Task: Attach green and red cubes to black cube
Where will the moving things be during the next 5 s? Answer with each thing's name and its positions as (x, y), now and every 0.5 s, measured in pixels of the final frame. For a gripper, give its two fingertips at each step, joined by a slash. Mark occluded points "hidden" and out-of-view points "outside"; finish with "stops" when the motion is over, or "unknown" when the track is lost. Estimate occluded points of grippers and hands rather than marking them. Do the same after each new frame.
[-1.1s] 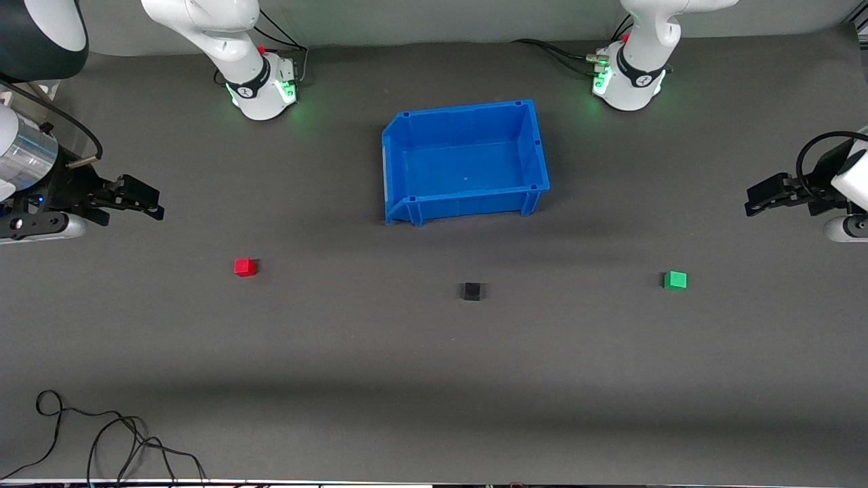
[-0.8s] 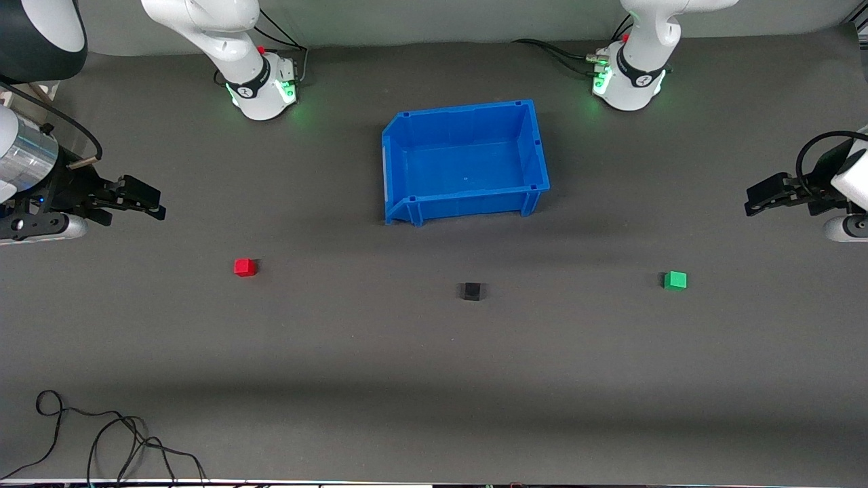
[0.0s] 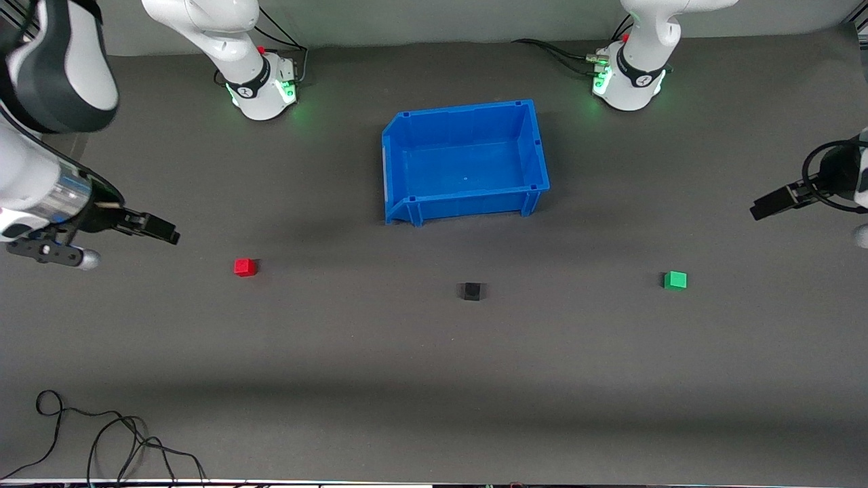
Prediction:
red cube: (245, 267) (245, 267) (245, 267) (245, 267) (245, 267) (245, 267) (243, 265) (263, 273) (325, 296) (382, 315) (413, 308)
green cube: (675, 281) (675, 281) (675, 281) (675, 281) (675, 281) (675, 281) (675, 281) (670, 283) (656, 291) (635, 298) (571, 295)
robot's left gripper: (757, 214)/(808, 196) (788, 225)/(810, 185) (795, 245)/(797, 198) (750, 278)/(749, 234) (714, 299)/(712, 261) (692, 309)/(688, 273) (680, 304)/(677, 269) (675, 294)/(673, 279) (679, 297)/(678, 283) (634, 310)/(632, 295) (562, 306)/(560, 291)
robot's right gripper: (136, 231)/(176, 240) (161, 242)/(193, 258) (192, 249)/(225, 260) (218, 269)/(252, 264) (226, 274)/(259, 268) (232, 276)/(260, 274) (240, 278)/(254, 278) (241, 274)/(254, 279) (314, 296)/(320, 310) (383, 307)/(384, 322) (426, 297)/(426, 312)

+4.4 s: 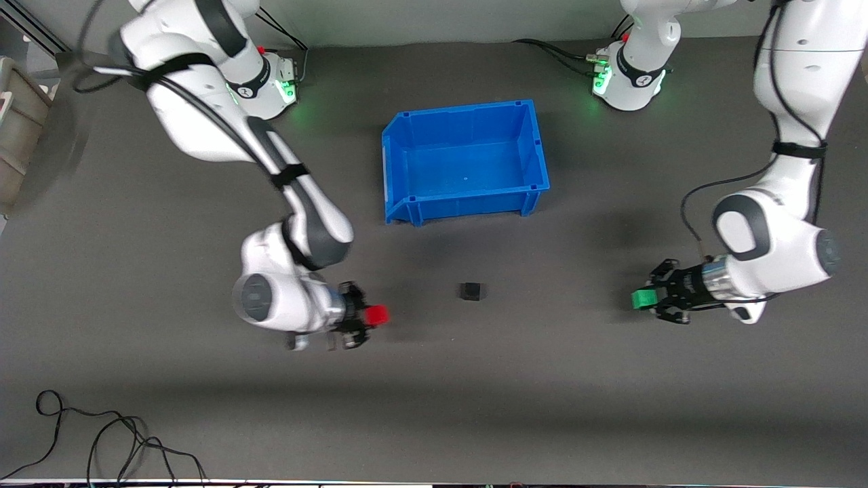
red cube: (377, 316) (409, 309) (441, 302) (450, 297) stops
green cube: (644, 298) (580, 295) (516, 292) (486, 293) stops
robot's left gripper: (643, 308)/(641, 294) (572, 308)/(569, 293) (513, 302)/(511, 289) (485, 301)/(483, 288) (482, 300)/(480, 287) (505, 322)/(497, 288) (579, 335)/(575, 297) (699, 298)/(715, 263) (731, 261)/(768, 238) (744, 230)/(795, 224) (732, 225)/(790, 225)
robot's right gripper: (370, 310)/(372, 326) (424, 297)/(424, 312) (438, 296)/(437, 311) (444, 291)/(443, 306) (445, 288)/(444, 305) (423, 290)/(423, 327) (343, 297)/(351, 336) (235, 273)/(257, 305) (153, 259)/(191, 269) (127, 252)/(169, 258) (121, 242)/(165, 243)

